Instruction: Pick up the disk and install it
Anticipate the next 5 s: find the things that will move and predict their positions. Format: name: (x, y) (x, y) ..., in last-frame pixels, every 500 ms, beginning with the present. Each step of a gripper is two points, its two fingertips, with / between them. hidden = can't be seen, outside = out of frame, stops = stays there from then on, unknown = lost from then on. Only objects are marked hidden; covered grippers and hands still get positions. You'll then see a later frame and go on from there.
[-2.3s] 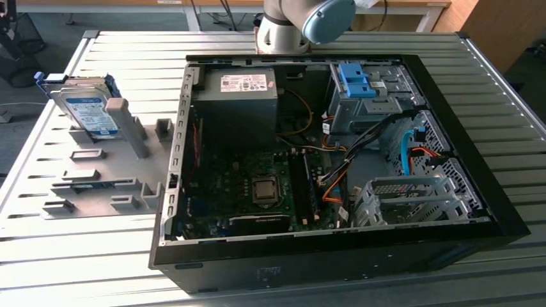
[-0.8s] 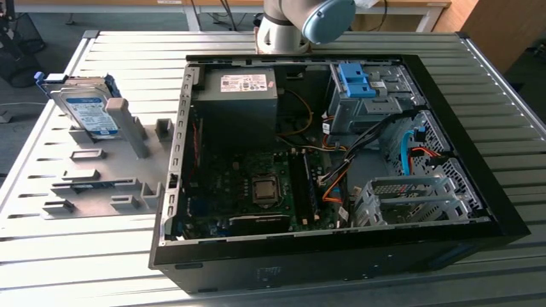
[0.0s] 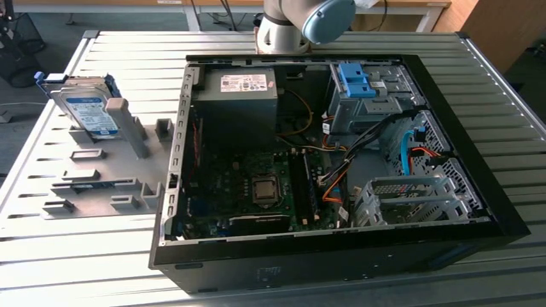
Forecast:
black robot gripper: (17, 59)/(28, 44) (18, 59)/(29, 44) (18, 59)/(29, 44) (20, 59)/(31, 44) (21, 59)/(33, 44) (23, 59)/(35, 44) (24, 61)/(39, 45) (26, 63)/(43, 47) (28, 66)/(46, 49) (31, 69)/(48, 51) (33, 71)/(51, 53)

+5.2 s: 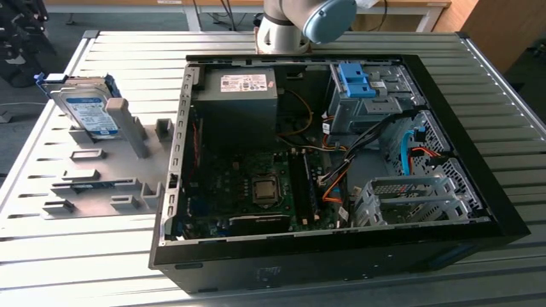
black robot gripper: (34, 72)/(52, 54) (38, 77)/(55, 58) (41, 81)/(58, 62) (44, 85)/(61, 66) (47, 88)/(62, 68) (49, 90)/(64, 70) (50, 92)/(65, 71) (54, 95)/(66, 74) (57, 98)/(68, 78) stops

